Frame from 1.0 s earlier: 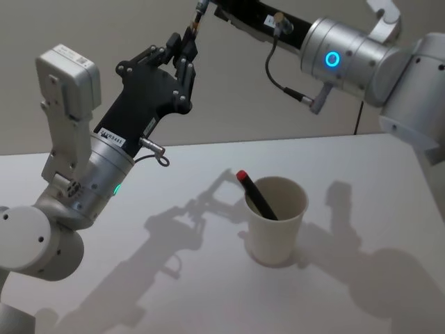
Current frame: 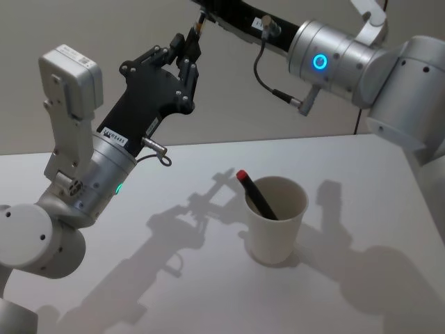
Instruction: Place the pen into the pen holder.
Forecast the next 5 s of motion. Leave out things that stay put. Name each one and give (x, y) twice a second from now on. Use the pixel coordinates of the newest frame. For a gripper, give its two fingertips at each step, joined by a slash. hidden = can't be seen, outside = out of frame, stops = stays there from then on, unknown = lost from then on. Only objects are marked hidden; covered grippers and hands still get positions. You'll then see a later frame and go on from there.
black pen with orange band: (197, 31) (197, 31) (197, 31) (197, 31) (197, 31) (197, 31) (197, 31) (216, 27) (267, 30) (322, 44) (302, 82)
robot's left gripper: (185, 42)/(195, 47) (185, 42)/(195, 47) (185, 42)/(195, 47) (185, 42)/(195, 47) (185, 42)/(195, 47) (185, 42)/(195, 47) (175, 34)/(209, 51) (165, 30)/(218, 57) (155, 28)/(209, 56) (96, 8)/(153, 42) outside/(78, 18)
robot's right gripper: outside/(208, 6) outside/(212, 2) outside/(216, 1) outside outside outside outside outside outside (342, 2)/(348, 5) (325, 49)/(331, 50)

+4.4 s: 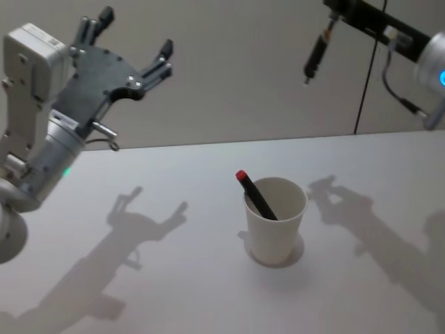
black pen with orange band: (326, 36) (306, 74) (286, 112) (266, 150) (252, 170) (258, 199) (267, 211) stops
robot's left gripper: (111, 13)/(167, 45) outside/(91, 23) outside/(45, 4) outside outside outside outside outside outside outside outside/(65, 29)
robot's right gripper: outside (334, 39)/(341, 40) (292, 82)/(299, 81) (253, 133)/(259, 129) (234, 145)/(240, 141) (222, 146)/(236, 136) (210, 152)/(242, 129) (246, 120)/(291, 92) (353, 67)/(405, 47) (435, 29)/outside (426, 44)/outside

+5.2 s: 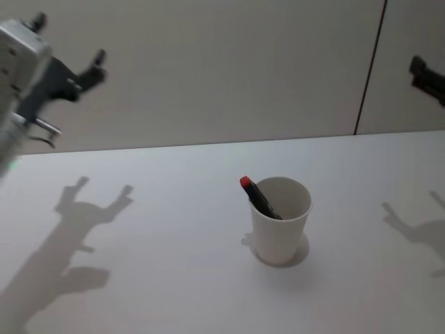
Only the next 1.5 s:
robot's left gripper: (47, 21)/(102, 57) (139, 88)/(185, 113) (184, 117)/(229, 140) (184, 117)/(229, 140)
robot's right gripper: (415, 61)/outside (383, 106)/(434, 93) (349, 147)/(397, 132) (342, 155)/(389, 140)

